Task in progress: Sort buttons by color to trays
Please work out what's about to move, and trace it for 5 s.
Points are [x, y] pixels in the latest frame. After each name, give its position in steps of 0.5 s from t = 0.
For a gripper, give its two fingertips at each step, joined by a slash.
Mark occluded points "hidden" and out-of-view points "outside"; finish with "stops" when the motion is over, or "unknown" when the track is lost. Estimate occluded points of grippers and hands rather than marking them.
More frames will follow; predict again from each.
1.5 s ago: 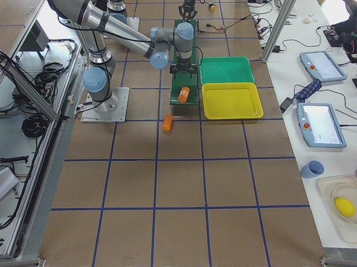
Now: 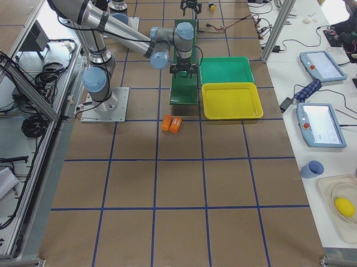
green push button: [184, 72] [184, 74] [184, 75] [184, 77] [184, 79] [184, 80] [186, 80] [193, 79] [201, 78] [209, 76] [213, 76]
robot's left gripper: [184, 18]/[194, 20] [186, 6]/[195, 10] outside/[198, 2] outside/[204, 1] outside/[206, 5] [211, 2]/[206, 6] [212, 3]/[205, 7] [212, 3]/[206, 7] [212, 4]/[206, 8] [213, 5]/[206, 9] [212, 8]/[206, 11]
robot's right gripper: [176, 78]/[190, 78] [175, 78]/[190, 78] [175, 78]/[190, 79] [176, 79]/[191, 80] [178, 80]/[192, 80] [179, 81]/[191, 81] [183, 81]/[189, 81] [192, 77]/[198, 77] [205, 70]/[211, 69] [210, 69]/[216, 68] [207, 69]/[218, 68]

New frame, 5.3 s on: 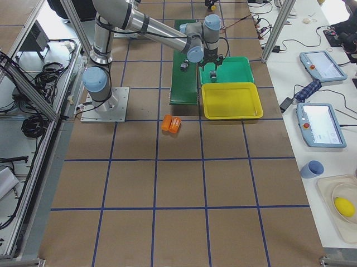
green push button: [185, 65] [184, 67] [184, 69] [184, 72] [184, 73] [184, 74] [184, 75] [195, 73] [206, 71] [215, 71] [221, 72]
yellow push button: [213, 6] hidden hidden [199, 4] [196, 8] [194, 12] [192, 15] [190, 19] [187, 23] hidden hidden
robot's left gripper: [211, 10]/[208, 12] [208, 7]/[208, 7] [202, 8]/[202, 8] [196, 12]/[196, 12] [194, 16]/[193, 16] [192, 19]/[192, 19] [191, 22]/[191, 22] [189, 25]/[189, 25] [187, 29]/[186, 29] [189, 28]/[183, 30] [191, 20]/[180, 23]
robot's right gripper: [203, 71]/[215, 70] [191, 74]/[203, 74] [180, 77]/[192, 78] [179, 77]/[191, 78] [179, 77]/[191, 78] [179, 77]/[191, 78] [178, 79]/[187, 80] [181, 79]/[188, 79] [200, 76]/[207, 76] [211, 71]/[218, 70] [210, 70]/[219, 69]

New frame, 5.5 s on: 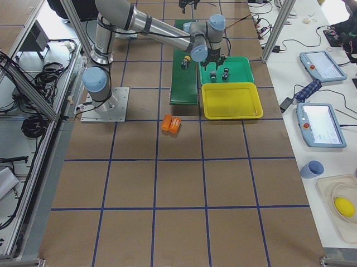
yellow push button: [185, 62] hidden hidden hidden hidden [184, 74] [186, 75] [187, 76] [189, 77] [201, 86] [214, 95]
robot's left gripper: [194, 11]/[183, 15] outside/[187, 3] outside outside/[181, 3] outside/[182, 2] outside/[182, 1] stops
robot's right gripper: [205, 70]/[216, 70] [192, 77]/[205, 77] [181, 79]/[196, 80] [175, 80]/[189, 82] [174, 81]/[188, 82] [174, 80]/[189, 80] [175, 79]/[189, 80] [177, 80]/[189, 80] [188, 80]/[193, 80] [208, 82]/[213, 82] [217, 98]/[222, 98]

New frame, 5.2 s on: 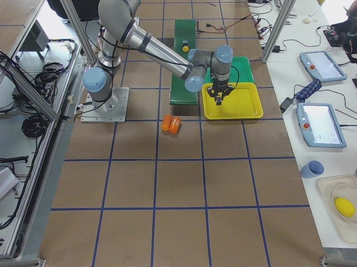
yellow push button: [219, 99] [217, 103] stops
robot's right gripper: [216, 100]/[222, 99] [208, 98]/[222, 97] [193, 90]/[207, 89] [181, 82]/[194, 81] [178, 80]/[191, 79] stops

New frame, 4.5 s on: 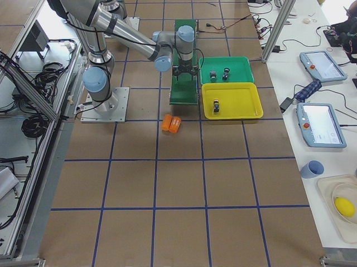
yellow push button: hidden hidden hidden hidden [185, 72] [185, 73] [185, 75] [185, 76] [185, 78] [191, 79] [202, 80]
robot's left gripper: outside outside outside outside outside outside outside outside outside outside outside/[175, 3]
robot's right gripper: [178, 80]/[191, 80] [178, 80]/[192, 80] [178, 80]/[192, 80] [178, 80]/[191, 80] [178, 80]/[192, 80] [178, 80]/[191, 80] [178, 80]/[191, 80] [178, 80]/[192, 80] [179, 80]/[192, 80] [183, 82]/[190, 81] [188, 80]/[193, 80]

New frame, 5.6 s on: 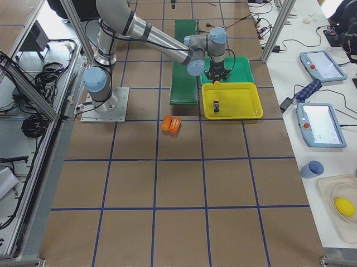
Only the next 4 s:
yellow push button: [216, 81] [217, 85] [217, 90] [217, 93] stops
robot's left gripper: [174, 4]/[173, 10] [174, 4]/[173, 10] [175, 2]/[174, 9] [177, 1]/[176, 7] [180, 3]/[179, 10] stops
robot's right gripper: [214, 83]/[219, 83] [216, 85]/[224, 85] [210, 77]/[225, 77] [199, 59]/[215, 58] [187, 45]/[204, 46] [185, 35]/[198, 42] [182, 35]/[187, 46] stops

